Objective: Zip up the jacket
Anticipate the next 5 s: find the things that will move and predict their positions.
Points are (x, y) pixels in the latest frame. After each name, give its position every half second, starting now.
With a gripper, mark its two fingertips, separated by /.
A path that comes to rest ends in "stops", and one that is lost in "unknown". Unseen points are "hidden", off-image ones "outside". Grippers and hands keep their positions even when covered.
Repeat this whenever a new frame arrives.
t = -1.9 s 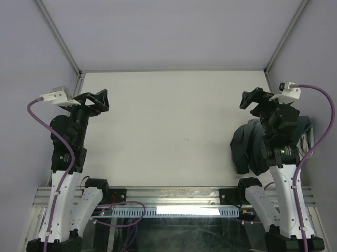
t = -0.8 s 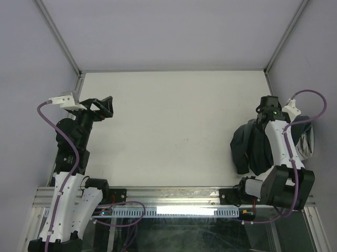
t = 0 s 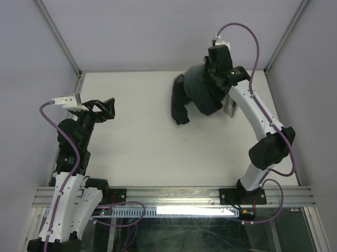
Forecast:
gray and black jacket: (203, 92) (155, 112) (155, 116) (155, 116) (167, 113) (175, 111) (175, 108) (157, 89) (160, 109) (161, 119) (162, 118)
robot's left gripper: (94, 100)/(113, 98) (101, 100)/(119, 97) (111, 108)/(128, 103) (110, 117)/(127, 111) (111, 115)/(128, 110) (135, 110)/(148, 105) (164, 116)/(169, 113) (127, 73)/(127, 73) (137, 91)/(147, 93) (125, 103)/(140, 100) (123, 103)/(138, 99)
robot's right gripper: (206, 75)/(206, 75) (178, 103)/(186, 102) (169, 124)/(183, 118) (164, 139)/(173, 132) (193, 89)/(193, 89) (195, 73)/(195, 73) (193, 73)/(193, 73) (201, 52)/(201, 52) (213, 41)/(219, 41) (187, 94)/(202, 90) (160, 147)/(174, 141)

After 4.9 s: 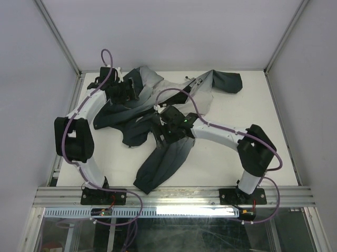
gray and black jacket: (161, 119) (169, 117) (183, 116) (191, 115) (191, 113) (185, 108) (182, 109) stops
robot's left gripper: (123, 103)/(138, 98) (127, 117)/(140, 112) (142, 125)/(154, 119) (159, 116)/(173, 115) (177, 118)/(178, 118) (127, 91)/(128, 91) (124, 105)/(133, 100) (156, 123)/(167, 121) (161, 127)/(171, 124) (161, 135)/(171, 132) (168, 146)/(172, 145)
robot's right gripper: (159, 146)/(172, 140) (197, 128)/(212, 129) (221, 106)/(236, 110) (188, 129)/(202, 130) (194, 137)/(198, 137) (211, 124)/(211, 124) (202, 120)/(214, 119) (191, 139)/(196, 139) (166, 125)/(171, 125) (177, 125)/(186, 124) (183, 134)/(193, 133)

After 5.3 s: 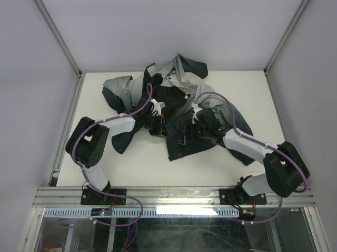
robot's left gripper: (169, 137)/(170, 137) (173, 127)/(173, 127) (173, 126)/(174, 126) (171, 125)/(171, 125) (170, 124)/(170, 125) (154, 110)/(160, 111) (120, 126)/(133, 123) (125, 140)/(134, 138) (153, 139)/(159, 138) (150, 144)/(158, 144) (147, 147)/(155, 147)
robot's right gripper: (178, 142)/(189, 141) (172, 144)/(182, 142) (168, 145)/(172, 143) (168, 146)/(172, 144) (170, 145)/(170, 145) (167, 128)/(167, 128) (171, 120)/(171, 120) (174, 123)/(174, 123) (185, 117)/(185, 117) (188, 119)/(188, 119) (188, 122)/(188, 122)

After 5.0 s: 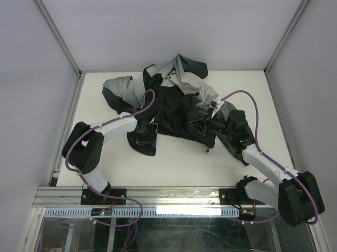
robot's left gripper: (147, 147)/(155, 147) (150, 146)/(150, 146) (152, 109)/(153, 109) (160, 113)/(161, 113) (163, 111)/(163, 111) (165, 110)/(165, 110) (164, 110)/(165, 110) (164, 109)/(164, 110) (164, 110)/(164, 111) (165, 116)/(165, 116) (156, 114)/(163, 117)
robot's right gripper: (188, 122)/(188, 122) (188, 120)/(188, 120) (183, 113)/(183, 113) (178, 117)/(178, 117) (178, 116)/(178, 116) (175, 118)/(175, 118) (175, 117)/(175, 117) (175, 116)/(175, 116) (175, 116)/(175, 116) (172, 114)/(172, 114) (168, 113)/(168, 113)

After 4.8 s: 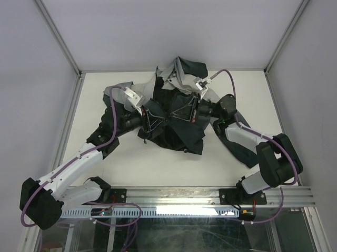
robot's left gripper: (161, 115)/(164, 118) (148, 117)/(156, 114) (151, 128)/(155, 119) (155, 128)/(157, 119) (157, 122)/(157, 121) (151, 119)/(155, 115) (144, 117)/(155, 125) (147, 116)/(157, 130) (153, 114)/(159, 124) (157, 118)/(158, 119) (157, 121)/(157, 122)
robot's right gripper: (170, 113)/(170, 113) (165, 115)/(165, 115) (162, 118)/(162, 118) (161, 118)/(161, 118) (161, 117)/(161, 117) (161, 117)/(161, 117) (162, 117)/(162, 117) (162, 117)/(162, 117) (163, 116)/(163, 116) (162, 115)/(162, 115) (160, 113)/(161, 113)

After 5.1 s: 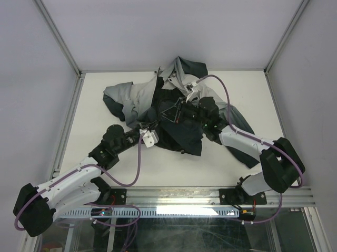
robot's left gripper: (157, 122)/(158, 123) (159, 128)/(159, 128) (159, 132)/(160, 132) (160, 132)/(160, 133) (160, 133)/(160, 133) stops
robot's right gripper: (161, 113)/(162, 112) (175, 112)/(178, 107) (166, 130)/(166, 121) (161, 141)/(163, 131) (163, 135)/(164, 130) (166, 133)/(166, 132) (167, 134)/(168, 129) (169, 135)/(168, 130) (166, 135)/(166, 131) (164, 135)/(164, 134) (162, 131)/(162, 131)

